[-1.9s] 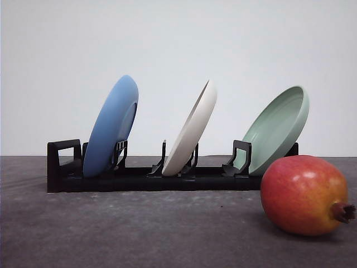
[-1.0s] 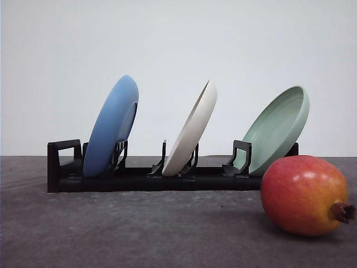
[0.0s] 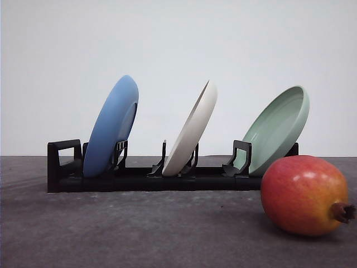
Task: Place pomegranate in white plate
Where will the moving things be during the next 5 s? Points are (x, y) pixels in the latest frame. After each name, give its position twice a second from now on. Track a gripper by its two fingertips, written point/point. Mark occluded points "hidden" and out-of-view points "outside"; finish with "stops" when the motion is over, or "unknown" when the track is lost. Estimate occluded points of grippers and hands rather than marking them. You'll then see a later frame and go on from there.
white plate: (190, 129) (190, 129) (190, 129) (190, 129) (190, 129) (196, 108) (152, 56) (109, 28) (80, 151) (88, 181) (97, 210)
left gripper: outside (132, 39)/(170, 0) (194, 90)/(237, 74) (196, 108)/(235, 99) (209, 105)/(217, 104) (212, 83)/(220, 81) outside outside (110, 134)/(118, 145) (121, 156)/(150, 188) (131, 177)/(181, 231)

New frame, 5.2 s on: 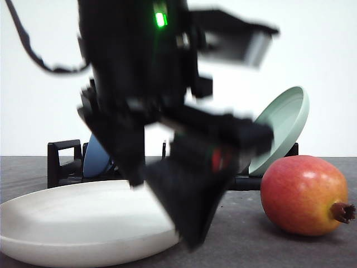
red pomegranate: (305, 195) (305, 195) (305, 195) (292, 190) (224, 164) (165, 147) (139, 168) (114, 188) stops
right gripper: outside outside outside (254, 174)/(313, 184) (190, 160)/(246, 166) (132, 154)/(188, 156) (100, 174)/(166, 175) (69, 194)/(144, 194) (113, 71)/(173, 101) outside outside

